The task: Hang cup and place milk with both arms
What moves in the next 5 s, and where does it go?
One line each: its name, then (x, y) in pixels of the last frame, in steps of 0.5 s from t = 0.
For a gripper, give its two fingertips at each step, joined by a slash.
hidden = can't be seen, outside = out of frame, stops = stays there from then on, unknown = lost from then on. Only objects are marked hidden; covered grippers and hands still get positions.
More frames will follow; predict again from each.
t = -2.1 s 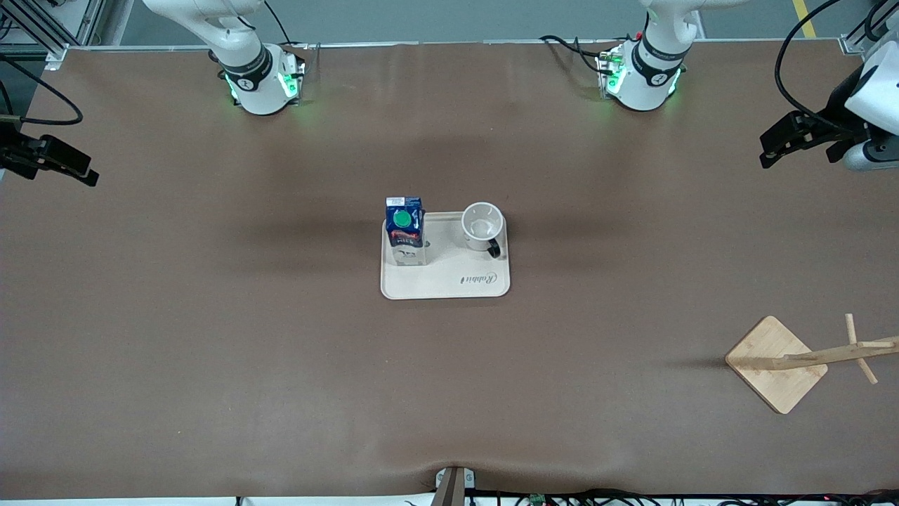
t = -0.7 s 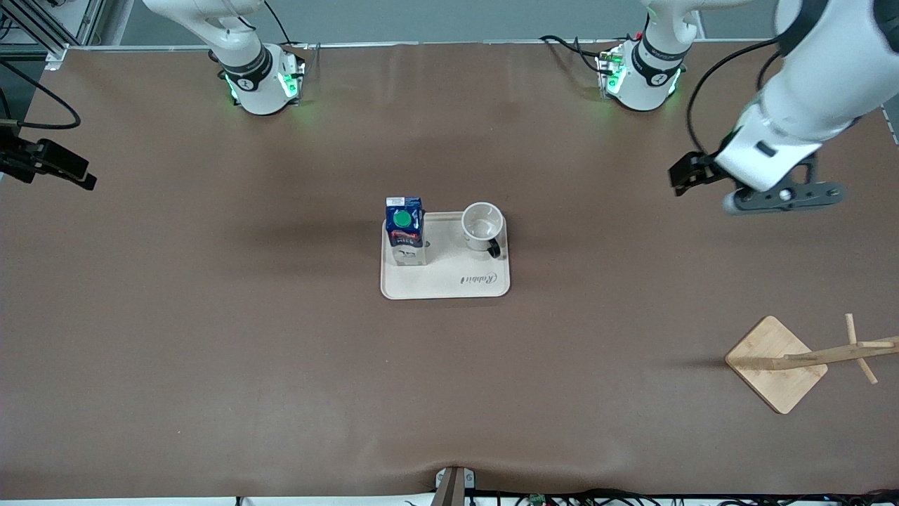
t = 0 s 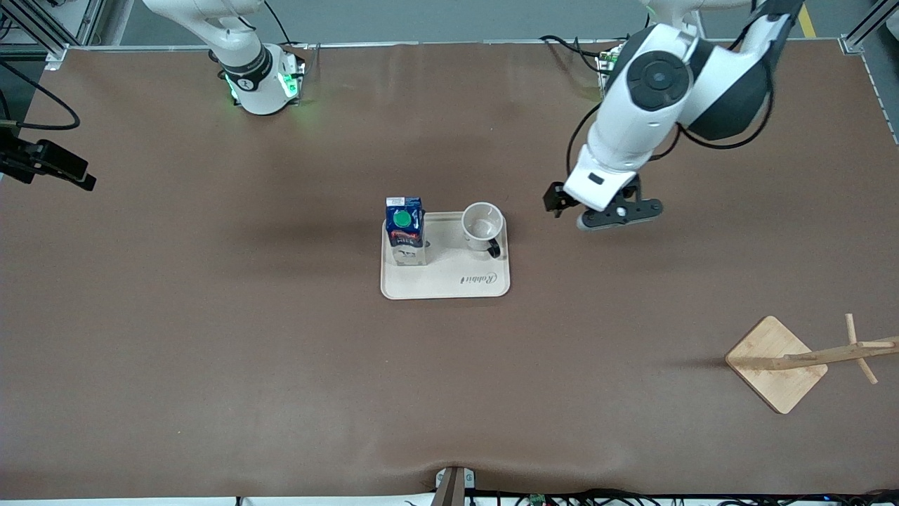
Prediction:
white smiley mug: (483, 228) (483, 228) (483, 228) (481, 226) (477, 232) (499, 252) (566, 273) (654, 291) (742, 308) (785, 315) (811, 316)
robot's left gripper: (555, 213)/(599, 205) (504, 217)/(542, 205) (489, 220)/(514, 210) (492, 214)/(502, 211) (491, 220)/(494, 218) (506, 240)/(509, 239) (577, 266)/(579, 264) (670, 282)/(673, 281) (778, 299)/(781, 297) (826, 299)/(830, 298) (837, 303)/(840, 302)
robot's right gripper: (34, 178)/(91, 185) (35, 179)/(91, 185) (38, 178)/(94, 185) (49, 179)/(105, 184) (54, 183)/(109, 188) (55, 183)/(111, 188) (62, 188)/(117, 193) (101, 213)/(152, 217) (139, 218)/(189, 219) (266, 209)/(312, 212) (340, 215)/(384, 219)

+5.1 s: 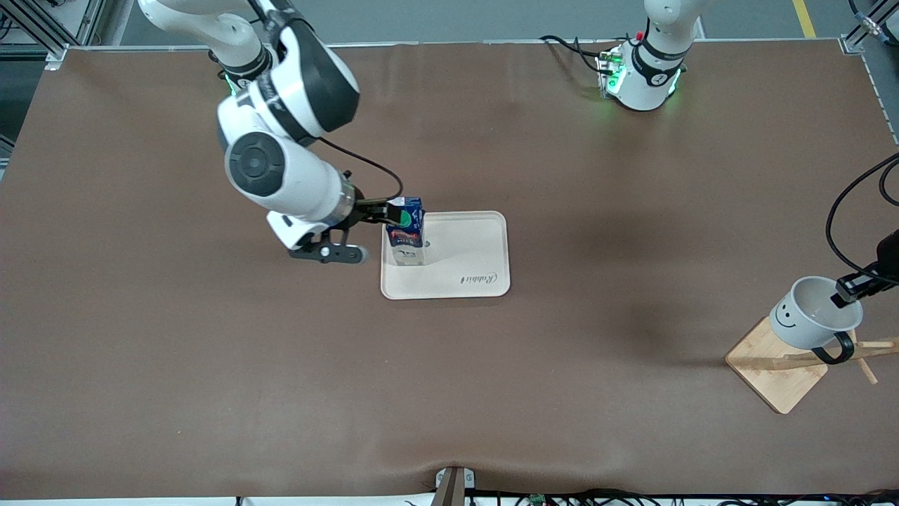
white smiley mug: (815, 316) (828, 324) (836, 326) (839, 324) (842, 324) (840, 335) (838, 344) (839, 342) (840, 351) stops
blue and white milk carton: (406, 231) (406, 231) (406, 231) (406, 231) (390, 232) (350, 234) (252, 230) (200, 232) (188, 233) (193, 232) (196, 231)
robot's left gripper: (837, 303)/(840, 302) (856, 310)/(858, 309) (852, 313)/(855, 312) (856, 309)/(858, 308) (853, 307)/(855, 306) (849, 310)/(855, 306) (840, 320)/(865, 301) (808, 291)/(851, 274) (785, 262)/(840, 248) (772, 243)/(831, 233) (779, 219)/(843, 209)
robot's right gripper: (348, 217)/(391, 220) (381, 217)/(423, 216) (378, 218)/(419, 217) (384, 215)/(425, 215) (387, 220)/(418, 221) (324, 216)/(353, 224) (223, 216)/(254, 220) (137, 220)/(164, 221) (153, 221)/(179, 220) stops

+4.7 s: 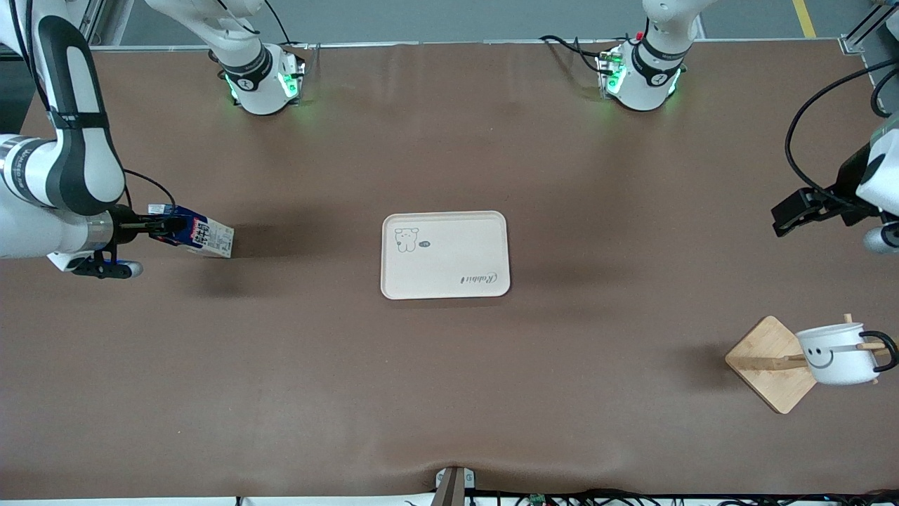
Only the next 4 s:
robot's left gripper: (779, 231)/(841, 221) (773, 214)/(836, 206) (765, 189)/(828, 184) (762, 186)/(825, 181) (763, 185)/(825, 179) (764, 185)/(826, 179) (765, 185)/(827, 179) (760, 180)/(822, 174) (755, 168)/(818, 163)
robot's right gripper: (158, 220)/(182, 221) (160, 220)/(184, 222) (141, 219)/(178, 221) (96, 215)/(140, 215) (47, 229)/(104, 225) (28, 172)/(96, 162) (58, 157)/(118, 148) (51, 154)/(110, 149) (37, 150)/(97, 148)

